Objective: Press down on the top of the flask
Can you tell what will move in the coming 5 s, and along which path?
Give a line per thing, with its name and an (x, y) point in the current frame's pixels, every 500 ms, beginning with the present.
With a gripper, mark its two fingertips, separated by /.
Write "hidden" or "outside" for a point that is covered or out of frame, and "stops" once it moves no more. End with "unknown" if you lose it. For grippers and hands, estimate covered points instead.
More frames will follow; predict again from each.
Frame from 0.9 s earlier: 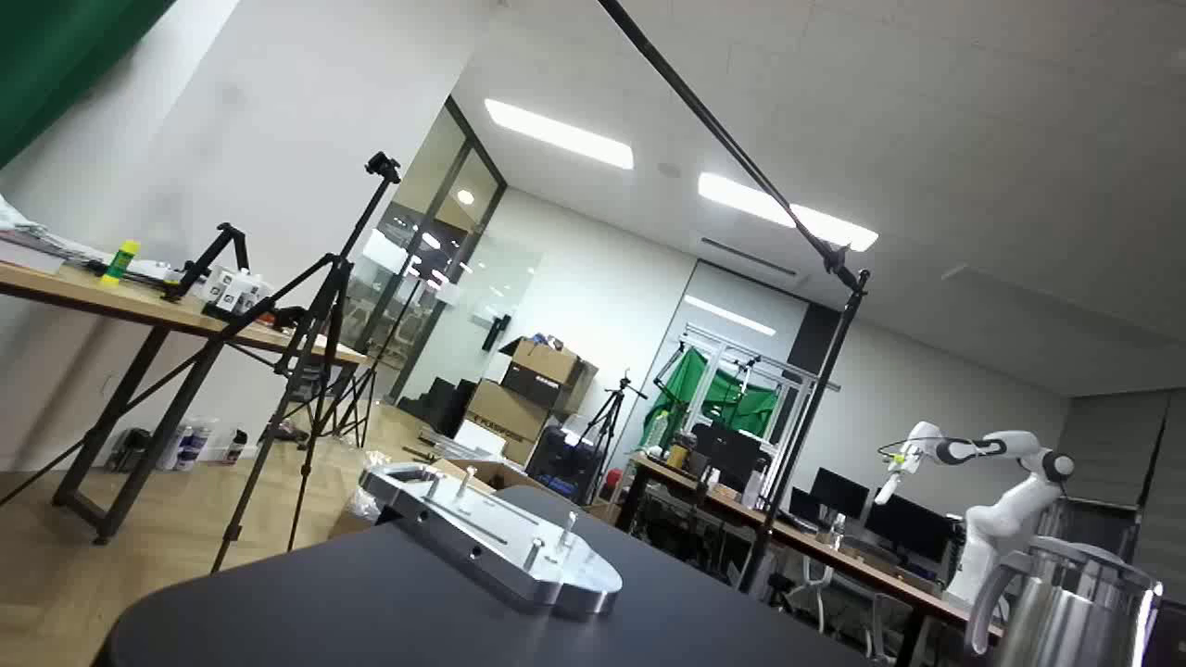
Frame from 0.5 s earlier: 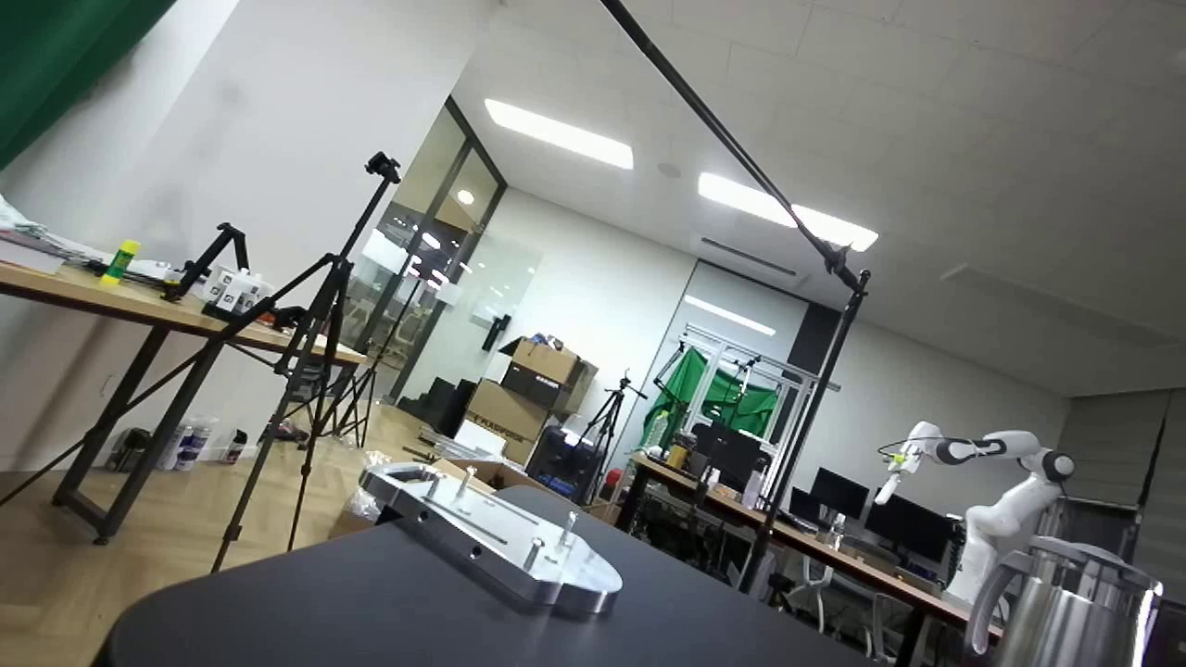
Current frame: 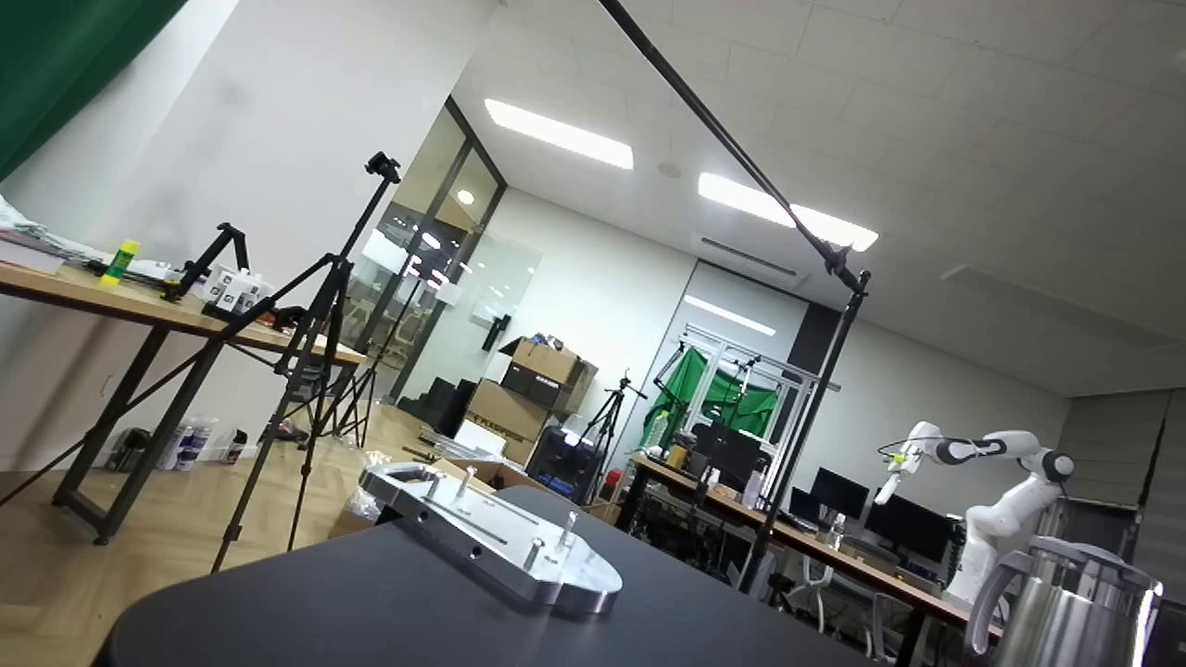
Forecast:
gripper: outside outside outside outside outside outside outside outside outside outside (1125, 497)/(1124, 497)

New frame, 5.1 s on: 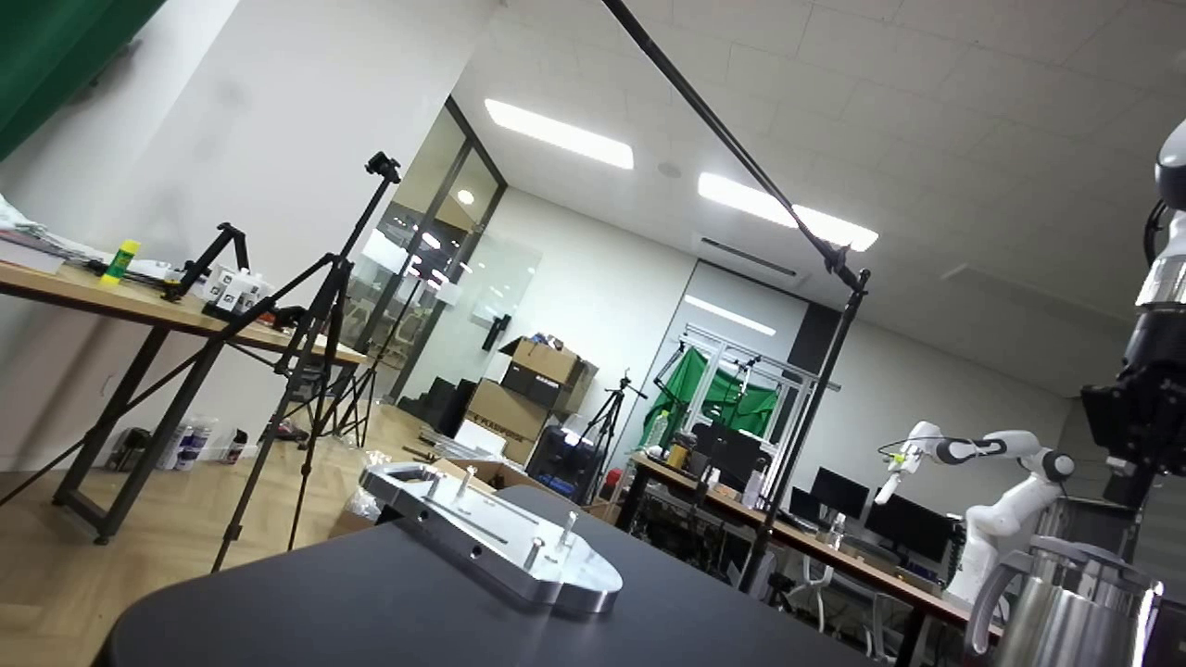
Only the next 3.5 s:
gripper: (1117, 506)/(1116, 506) (1110, 546)/(1109, 546) (1102, 554)/(1102, 554) (1124, 566)/(1123, 566) (1120, 562)/(1119, 562) (1093, 502)/(1092, 502) (1180, 463)/(1137, 442) outside/(1152, 419)

